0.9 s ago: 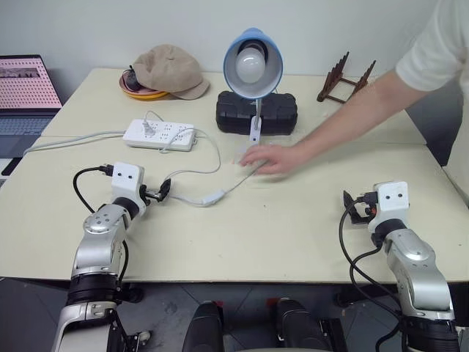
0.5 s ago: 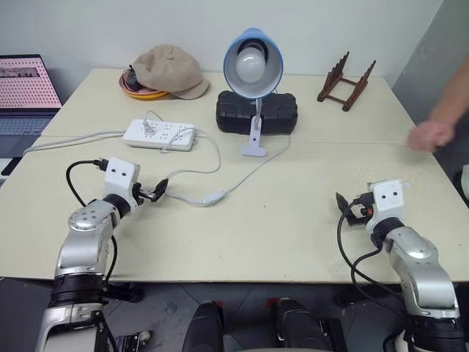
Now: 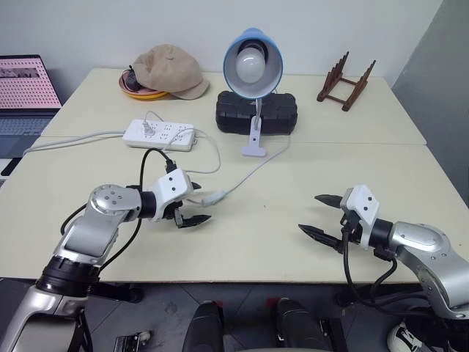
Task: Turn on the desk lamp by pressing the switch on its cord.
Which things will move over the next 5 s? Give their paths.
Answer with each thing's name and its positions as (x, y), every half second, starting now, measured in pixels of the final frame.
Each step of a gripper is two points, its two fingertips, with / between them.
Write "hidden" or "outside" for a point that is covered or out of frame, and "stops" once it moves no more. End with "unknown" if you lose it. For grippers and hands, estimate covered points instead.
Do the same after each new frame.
white inline cord switch: (213, 197) (213, 196) (219, 195) (254, 183) (266, 183) (268, 184) (270, 188) (274, 201) (274, 207) (276, 212) (260, 196)
left gripper: (212, 216)/(202, 187) (211, 206)/(206, 192) (219, 200)/(216, 194) (252, 189)/(249, 186) (264, 192)/(262, 189) (265, 193)/(262, 190) (266, 197)/(264, 194) (269, 213)/(266, 210) (270, 221)/(267, 217) (272, 224)/(268, 219) (257, 206)/(254, 200)
right gripper: (298, 224)/(314, 197) (295, 227)/(312, 200) (289, 220)/(307, 197) (272, 193)/(278, 183) (260, 178)/(262, 175) (258, 181)/(259, 179) (259, 187)/(261, 185) (263, 206)/(264, 204) (264, 216)/(266, 212) (269, 221)/(271, 216) (292, 223)/(302, 207)

